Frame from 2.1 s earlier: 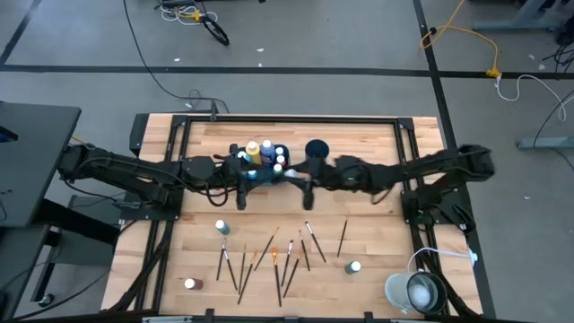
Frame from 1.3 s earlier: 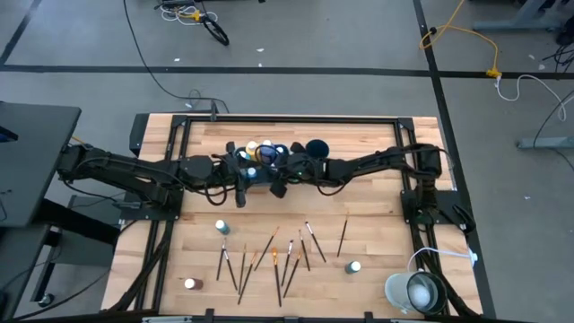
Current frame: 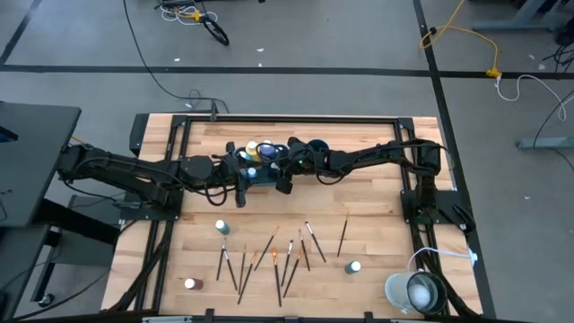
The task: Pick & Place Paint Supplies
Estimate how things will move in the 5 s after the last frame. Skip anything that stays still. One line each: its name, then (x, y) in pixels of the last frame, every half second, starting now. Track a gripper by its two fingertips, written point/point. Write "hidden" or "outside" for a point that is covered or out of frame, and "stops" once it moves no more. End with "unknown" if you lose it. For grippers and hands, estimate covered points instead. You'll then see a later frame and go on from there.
robot's left gripper: (264, 164)/(266, 175) (263, 165)/(266, 176) (260, 171)/(263, 182) (242, 185)/(244, 197) (236, 215)/(233, 227) (231, 219)/(228, 229) (230, 221)/(227, 230) (229, 221)/(227, 230) (230, 217)/(227, 229) (229, 219)/(225, 231) (227, 223)/(225, 231)
robot's right gripper: (270, 169)/(272, 161) (268, 167)/(270, 159) (272, 173)/(274, 164) (280, 185)/(281, 176) (279, 191)/(280, 182) stops

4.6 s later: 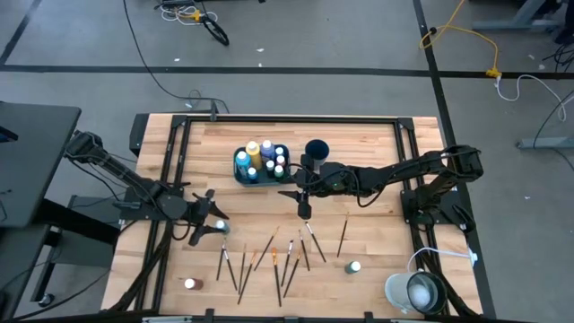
teal paint bottle: (222, 227) (223, 228) (234, 200) (254, 181) (261, 177) (262, 171) stops
robot's left gripper: (229, 219)/(225, 232) (227, 222)/(225, 230) (237, 193)/(238, 201) (259, 174)/(261, 181) (266, 170)/(269, 177) (264, 164)/(268, 170) (263, 161)/(268, 168) (262, 160)/(268, 168) (265, 162)/(270, 171) (258, 171)/(262, 181) (254, 182)/(256, 193)

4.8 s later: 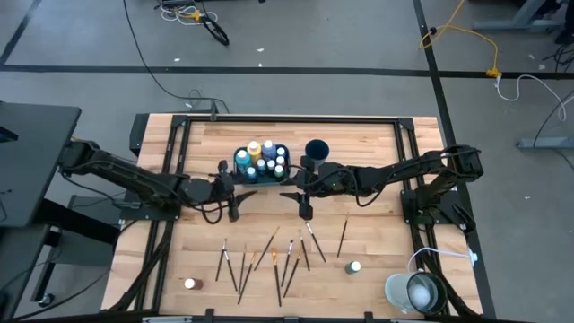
green paint bottle: (352, 267) (352, 267) (352, 267) (352, 267) (352, 267) (352, 267) (347, 264) (333, 256) (302, 219) (276, 184) (270, 177)
robot's right gripper: (280, 193)/(280, 184) (296, 220)/(294, 209) (327, 253)/(318, 238) (345, 274)/(336, 258) (356, 276)/(347, 260) (356, 275)/(349, 262) (354, 271)/(350, 264) (338, 263)/(334, 256) (307, 221)/(304, 213) (278, 190)/(275, 182) (276, 180)/(274, 173)

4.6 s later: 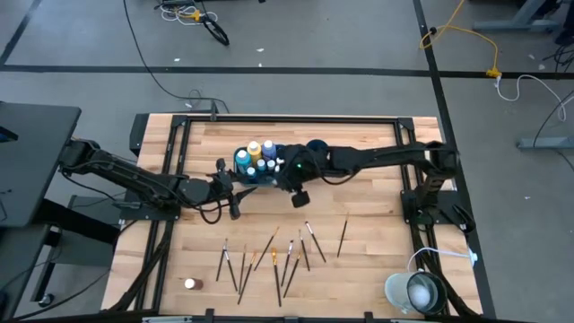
robot's left gripper: (253, 177)/(257, 188) (253, 177)/(257, 188) (253, 177)/(257, 188) (253, 177)/(257, 188) (253, 177)/(257, 188) (254, 180)/(256, 191) (247, 206)/(245, 218) (235, 241)/(227, 255) (217, 278)/(203, 290) (199, 292)/(183, 301) (201, 288)/(186, 298)
robot's right gripper: (275, 186)/(273, 179) (276, 180)/(274, 173) (276, 176)/(274, 169) (276, 174)/(273, 165) (273, 175)/(270, 165) (273, 177)/(271, 167) (270, 189)/(268, 178) (268, 200)/(265, 189) (267, 200)/(265, 189) (261, 204)/(258, 193) (261, 203)/(258, 192)

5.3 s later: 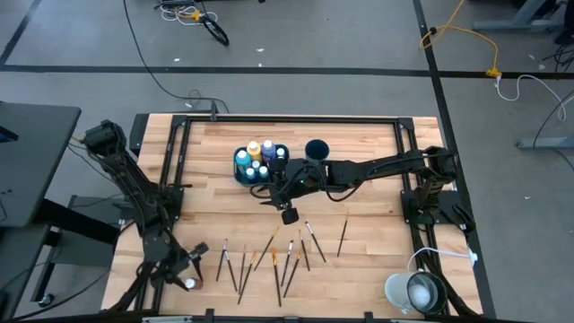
red paint bottle: (194, 284) (208, 273) (222, 263) (238, 228) (253, 193) (254, 179) (252, 175) stops
robot's left gripper: (201, 282)/(188, 292) (199, 283)/(191, 289) (224, 260)/(219, 269) (250, 212)/(250, 220) (255, 183)/(257, 190) (254, 172)/(256, 179) (251, 166)/(254, 172) (256, 168)/(259, 175) stops
robot's right gripper: (260, 204)/(258, 192) (260, 203)/(258, 192) (260, 203)/(258, 192) (274, 191)/(273, 181) (286, 194)/(286, 186) (286, 193)/(285, 185) (284, 192)/(284, 184) (284, 192)/(284, 184) (284, 195)/(284, 187) (284, 195)/(284, 187) (286, 204)/(286, 196)

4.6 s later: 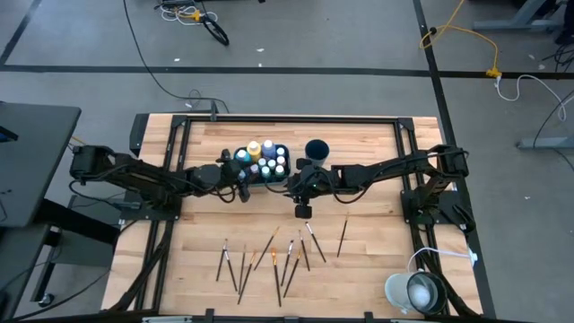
white-tipped paintbrush: (316, 241) (316, 241) (316, 241) (316, 241) (318, 239) (326, 226) (318, 204) (312, 180) (314, 149) stops
thin black paintbrush: (343, 235) (343, 235) (343, 235) (343, 235) (345, 235) (352, 233) (345, 224) (340, 216) stops
robot's right gripper: (284, 195)/(284, 187) (288, 207)/(288, 198) (310, 223)/(313, 214) (306, 230)/(309, 221) (307, 226)/(309, 218) (308, 220)/(309, 220) (301, 203)/(301, 203) (298, 158)/(298, 158) (304, 127)/(304, 127) (307, 137)/(307, 137) (306, 140)/(307, 138)

